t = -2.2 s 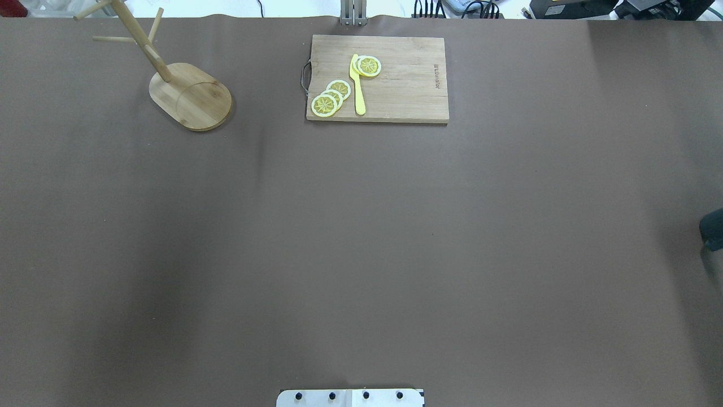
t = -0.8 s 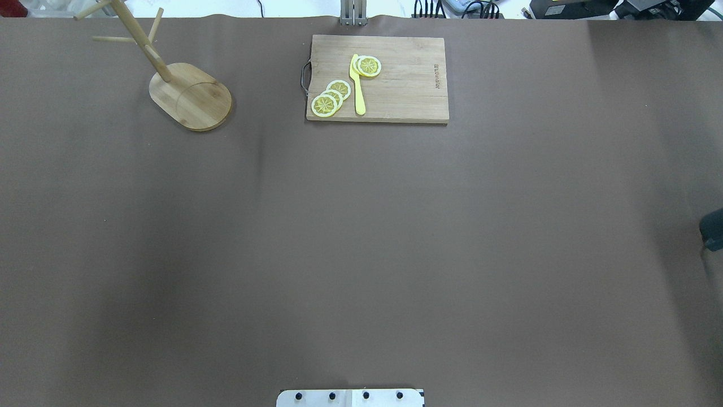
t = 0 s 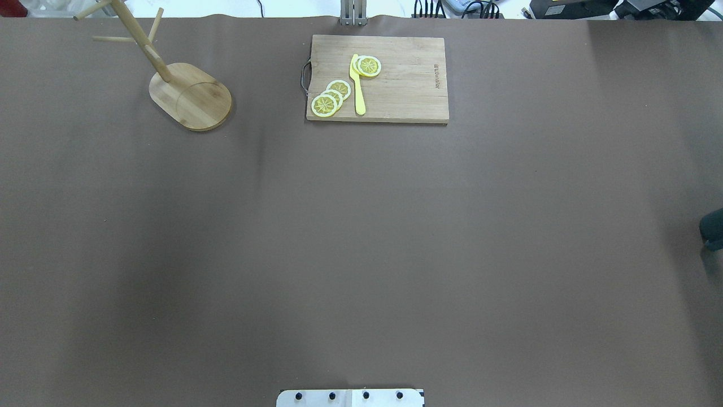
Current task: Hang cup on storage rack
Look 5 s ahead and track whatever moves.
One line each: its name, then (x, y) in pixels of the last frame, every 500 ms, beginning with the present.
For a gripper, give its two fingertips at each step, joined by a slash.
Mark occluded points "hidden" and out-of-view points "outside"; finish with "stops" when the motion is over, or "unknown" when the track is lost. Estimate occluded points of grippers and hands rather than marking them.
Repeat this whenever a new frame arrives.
blue mug: (715, 230) (715, 230) (715, 230) (715, 230) (713, 227) (704, 201) (671, 164) (613, 135) (526, 129) (441, 147) (386, 164)
robot's right gripper: outside outside outside outside outside outside outside (649, 135)/(651, 136) (553, 133)/(555, 134) (463, 155)/(464, 157) (393, 175)/(394, 177)

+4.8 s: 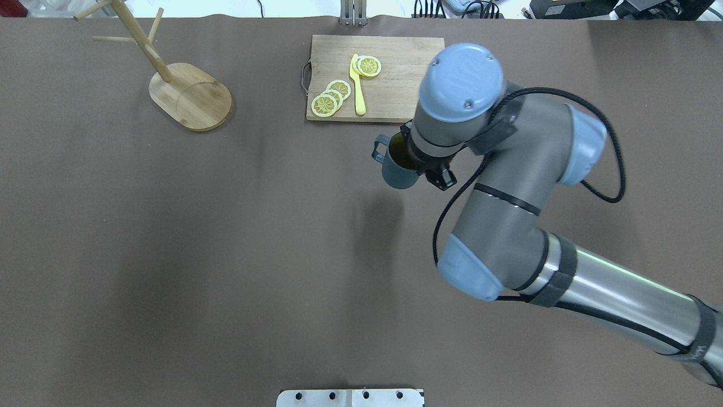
blue mug: (400, 159) (365, 171) (336, 183) stops
robot's left gripper: outside outside outside outside outside outside outside/(1, 119) (38, 81)/(63, 115) (100, 74)/(124, 111) (167, 94)/(190, 132) (206, 112)/(228, 150)
robot's right gripper: (422, 168)/(423, 169) (365, 179)/(366, 181) (346, 194)/(347, 196) (342, 194)/(346, 200) (339, 159)/(361, 186) (395, 135)/(431, 167) (476, 127)/(521, 152) (593, 126)/(647, 133) (715, 134)/outside outside outside

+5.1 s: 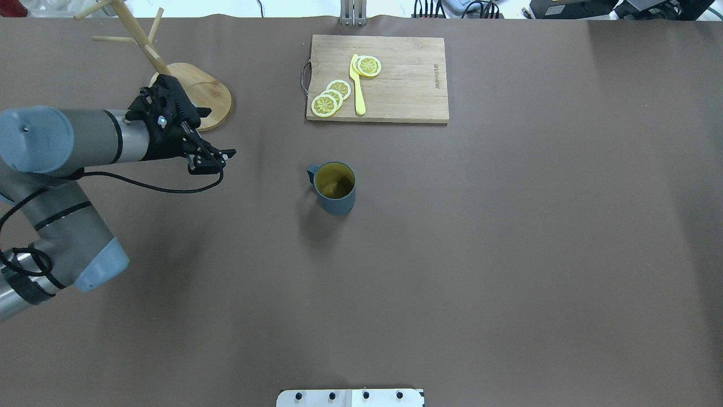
blue mug: (333, 188) (333, 188) (333, 188) (333, 188) (333, 188) (335, 188) (338, 189) (341, 189) (343, 189) stops
robot's left gripper: (212, 114)/(234, 152) (260, 145)/(284, 176) (269, 164)/(297, 185) (284, 170)/(307, 186) (295, 174)/(310, 184) (304, 177)/(319, 187) (309, 177)/(322, 186) (312, 177)/(324, 185) (315, 174)/(326, 183) (318, 171)/(330, 180) (318, 170)/(331, 181)

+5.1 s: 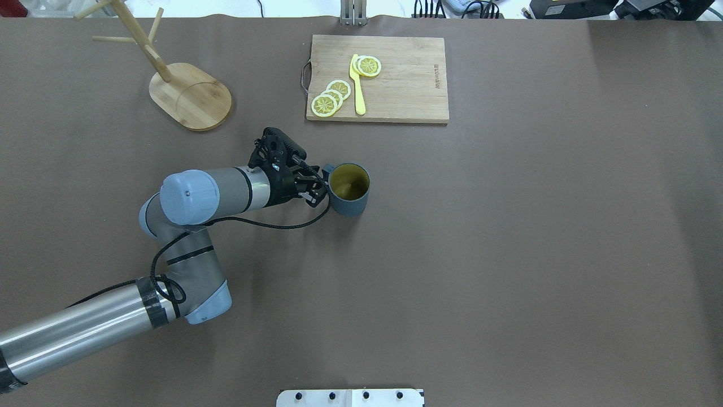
blue mug: (348, 189) (349, 191) (350, 190) (354, 177) (359, 153) (348, 107) (299, 40) (242, 2) (223, 3) (204, 3) (188, 4)
robot's left gripper: (319, 170)/(331, 181) (323, 172)/(332, 181) (330, 174)/(331, 175) (332, 160)/(333, 161) (334, 158)/(336, 158) (333, 132)/(333, 131) (298, 65)/(298, 63) (251, 19)/(251, 17) (229, 6)/(228, 4) (218, 15)/(217, 14) (206, 26)/(206, 25)

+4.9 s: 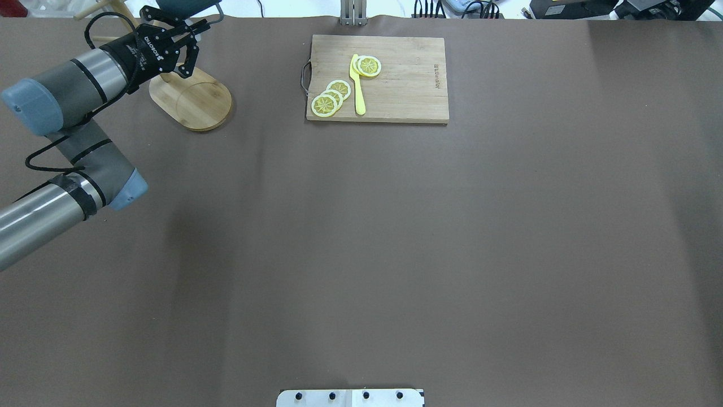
blue mug: (189, 3) (182, 4) (175, 6) (169, 8) (164, 10) (159, 11) stops
robot's left gripper: (208, 25)/(207, 23) (205, 27)/(204, 25) (196, 31)/(195, 29) (192, 33)/(191, 32) (185, 40)/(184, 38) (182, 38)/(181, 37) (177, 37)/(176, 36) (181, 43)/(172, 30) (188, 56)/(160, 15) (182, 58)/(149, 12) (174, 68)/(140, 17)

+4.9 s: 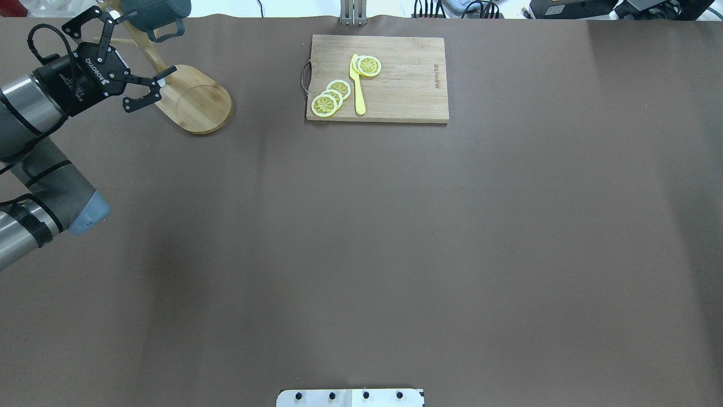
robot's left gripper: (175, 65)/(141, 14) (169, 108)/(151, 66) (150, 129)/(150, 108) (100, 107)/(111, 112) (47, 92)/(68, 113) outside/(13, 101) outside outside outside outside outside

